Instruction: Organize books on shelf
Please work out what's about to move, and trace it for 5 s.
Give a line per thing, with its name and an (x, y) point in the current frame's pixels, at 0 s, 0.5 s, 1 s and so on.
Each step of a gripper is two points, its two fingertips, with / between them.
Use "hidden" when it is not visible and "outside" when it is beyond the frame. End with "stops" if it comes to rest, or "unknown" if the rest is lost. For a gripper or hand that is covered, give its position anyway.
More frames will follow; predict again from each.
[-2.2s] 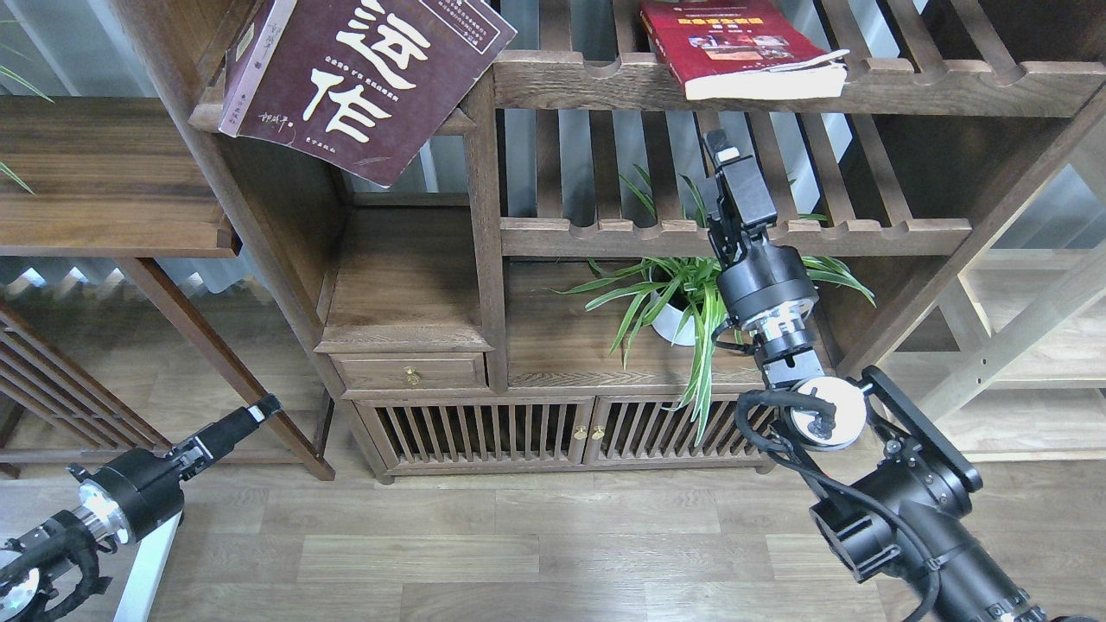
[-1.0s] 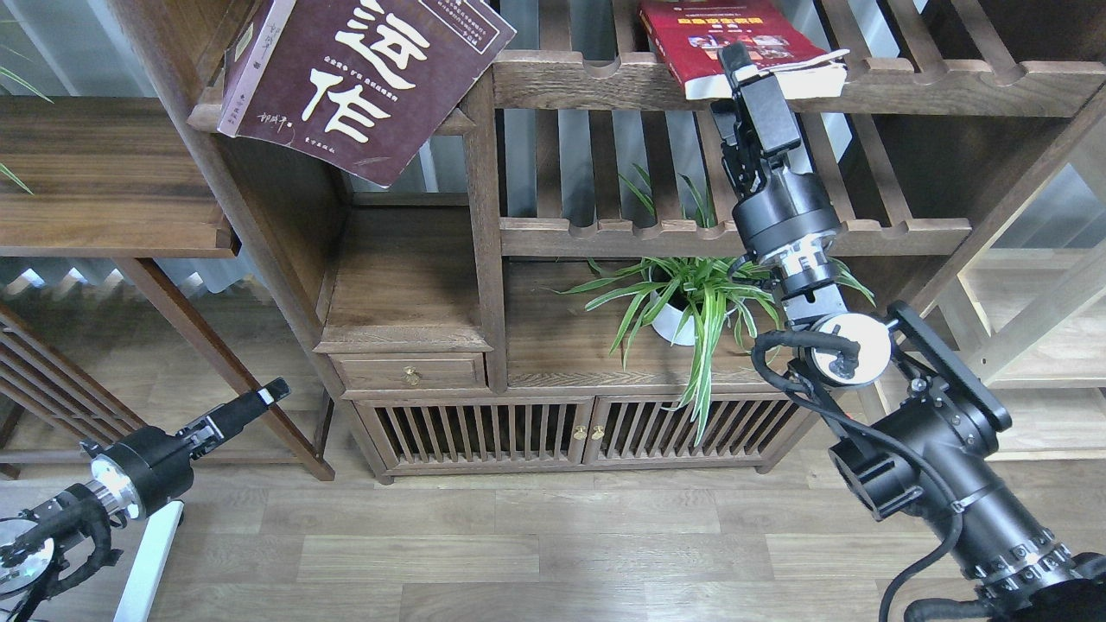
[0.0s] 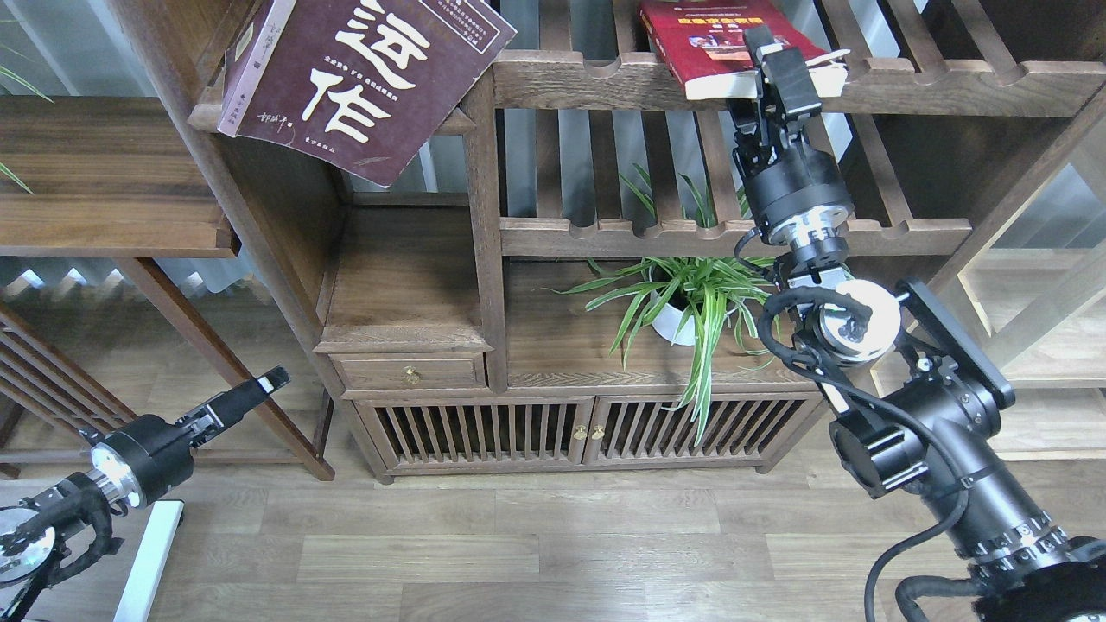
red book: (740, 41) (740, 41) (745, 49) (758, 73) (734, 175) (658, 297) (591, 352) (563, 377) (546, 391) (541, 393) (536, 396)
robot's left gripper: (262, 361)/(296, 413) (261, 360)/(295, 412) (260, 357)/(294, 409) (261, 352)/(295, 404) (311, 340)/(344, 392) (373, 377)/(406, 426) (418, 386)/(457, 431) (459, 373)/(497, 422) (484, 380)/(521, 426) (501, 390)/(519, 413) (512, 405)/(520, 416)
robot's right gripper: (778, 63)/(704, 82) (757, 64)/(715, 73) (739, 91)/(727, 93) (751, 128)/(741, 129) (728, 251)/(718, 253) (652, 344)/(641, 347) (574, 397)/(563, 402) (564, 414)/(554, 420) (548, 423)/(537, 430) (545, 429)/(533, 437) (546, 432)/(534, 439)

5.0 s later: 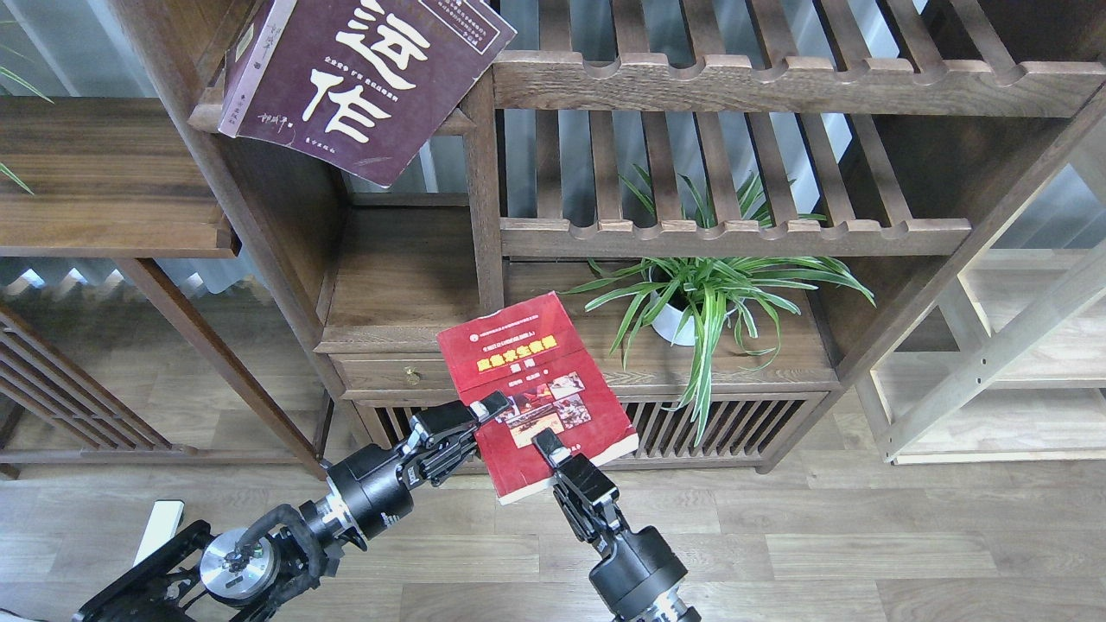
red book: (536, 396) (523, 390) (488, 381) (414, 371) (329, 336) (271, 353) (192, 310) (203, 269) (176, 294) (142, 217) (116, 142)
robot's left gripper: (512, 405)/(520, 415) (503, 396)/(506, 400) (457, 395)/(458, 397) (376, 368)/(377, 369) (328, 344)/(328, 345) (247, 374)/(247, 375) (186, 313)/(187, 314) (190, 269)/(191, 270) (171, 325)/(171, 326) (119, 272)/(120, 273) (96, 159)/(96, 160)
robot's right gripper: (546, 432)/(534, 440) (551, 430)/(526, 447) (603, 429)/(558, 454) (696, 424)/(641, 444) (706, 430)/(650, 449) stops

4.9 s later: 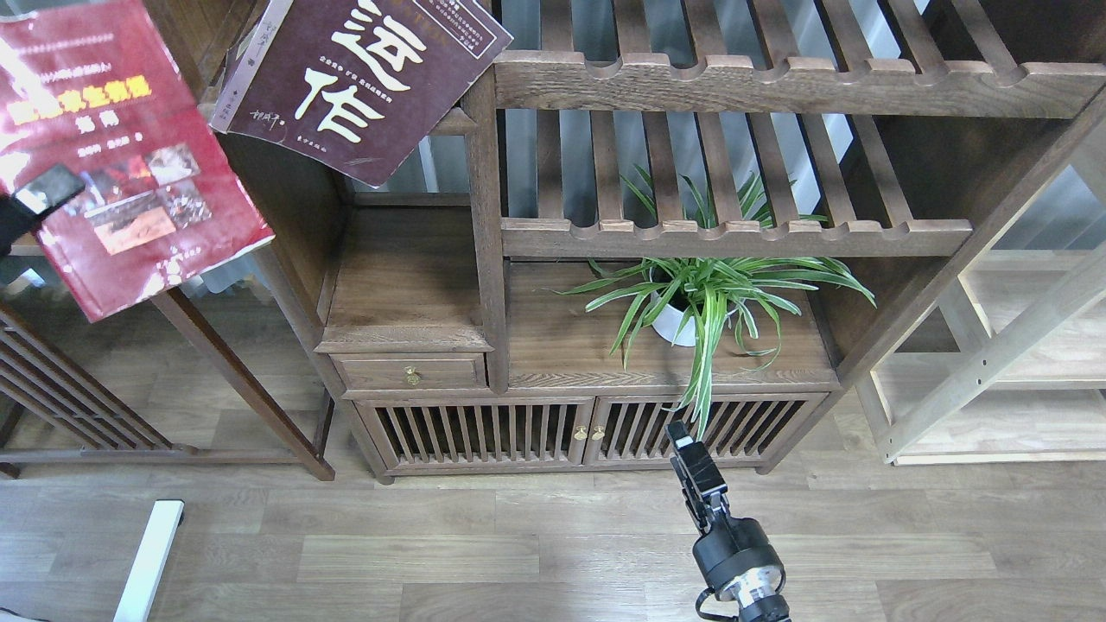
red book: (114, 154) (110, 67) (102, 14) (122, 3) (153, 2) hidden hidden hidden hidden (261, 7) (257, 4)
robot's left gripper: (92, 178)/(93, 178) (67, 44)/(67, 45) outside outside outside outside outside outside outside outside outside
robot's right gripper: (705, 433)/(652, 455) (703, 432)/(649, 454) (701, 430)/(647, 452) (696, 419)/(642, 442) (683, 412)/(629, 437) (683, 419)/(627, 443) (685, 424)/(629, 448) (690, 429)/(633, 452) (686, 432)/(630, 456) (687, 444)/(631, 468) (685, 446)/(630, 471)

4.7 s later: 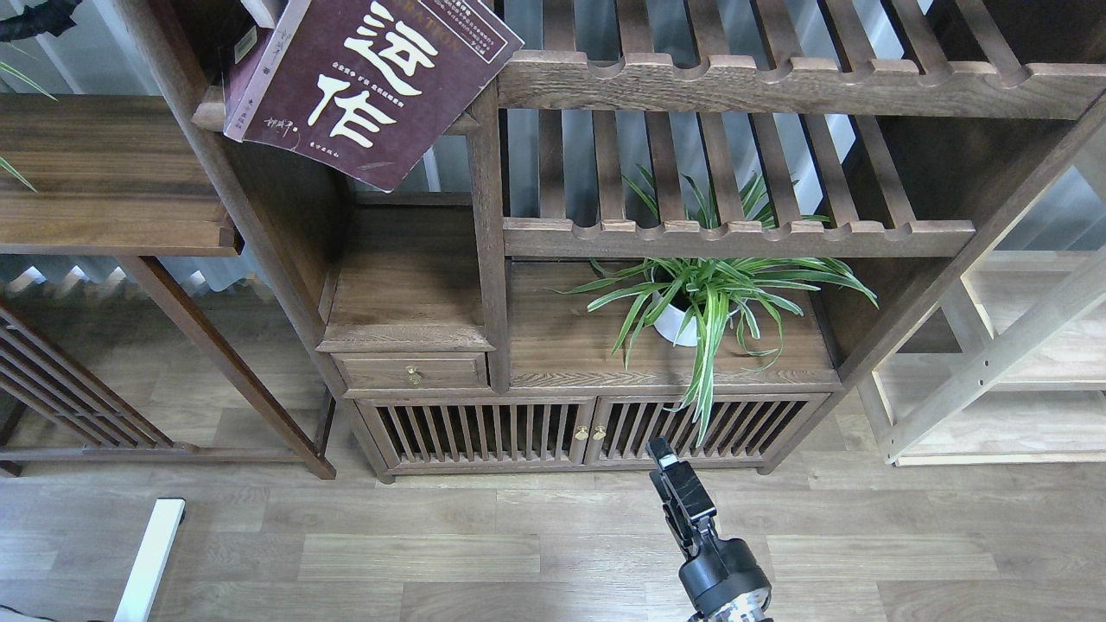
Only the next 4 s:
red book: (261, 7) (254, 2) (209, 28) (190, 35) stops
robot's left gripper: outside outside outside outside outside (237, 31)/(258, 112) (342, 212)/(369, 288) (369, 253)/(401, 323) (407, 226)/(451, 298)
robot's right gripper: (686, 445)/(630, 470) (685, 446)/(630, 471) (682, 448)/(627, 473) (683, 439)/(625, 466) (675, 379)/(616, 407) (666, 317)/(600, 347) (686, 263)/(615, 293) (716, 236)/(642, 262) (711, 233)/(636, 260)

